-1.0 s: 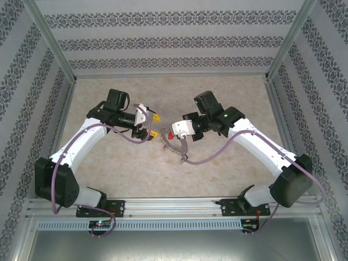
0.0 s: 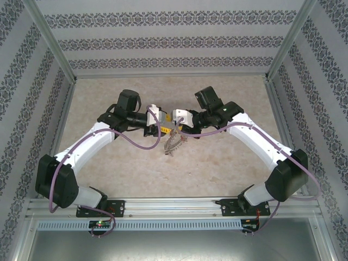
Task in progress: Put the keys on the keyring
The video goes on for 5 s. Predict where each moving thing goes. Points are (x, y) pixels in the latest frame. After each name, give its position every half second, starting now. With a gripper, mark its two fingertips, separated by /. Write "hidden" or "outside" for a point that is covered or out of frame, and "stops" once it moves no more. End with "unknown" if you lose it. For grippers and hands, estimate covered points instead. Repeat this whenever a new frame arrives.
large metal keyring with keys: (175, 140) (175, 140) (175, 140) (176, 135) (174, 127) (171, 130) (170, 128) (174, 123) (165, 117) (171, 123) (169, 131)
robot's left gripper: (171, 122)/(171, 131) (172, 130)/(172, 130) (172, 130)/(172, 130) (172, 129)/(172, 129) (173, 127)/(173, 127) (165, 121)/(167, 127) (164, 119)/(168, 131) (165, 119)/(169, 130) (169, 122)/(170, 125) (169, 126)/(169, 127) (167, 125)/(167, 125)
robot's right gripper: (177, 131)/(177, 131) (177, 131)/(177, 130) (178, 128)/(178, 128) (177, 123)/(177, 123) (169, 115)/(169, 115) (169, 116)/(169, 116) (170, 118)/(170, 118) (170, 118)/(170, 118) (169, 117)/(169, 117) (169, 120)/(169, 119) (169, 126)/(169, 126)

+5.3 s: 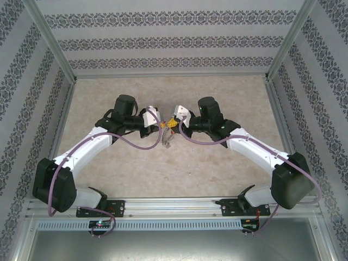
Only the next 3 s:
large metal keyring with keys: (167, 135) (166, 119) (165, 113) (165, 114) (159, 116) (163, 125) (164, 130)
robot's left gripper: (164, 124)/(164, 124) (159, 110)/(159, 110) (154, 101)/(154, 102) (154, 102)/(154, 103) (158, 108)/(158, 108) (158, 133)/(158, 134) (155, 129)/(162, 142)
robot's right gripper: (168, 126)/(169, 124) (172, 126)/(175, 115) (183, 133)/(193, 116) (186, 129)/(198, 113) (188, 124)/(200, 110) (195, 117)/(210, 105) (208, 113)/(225, 105)

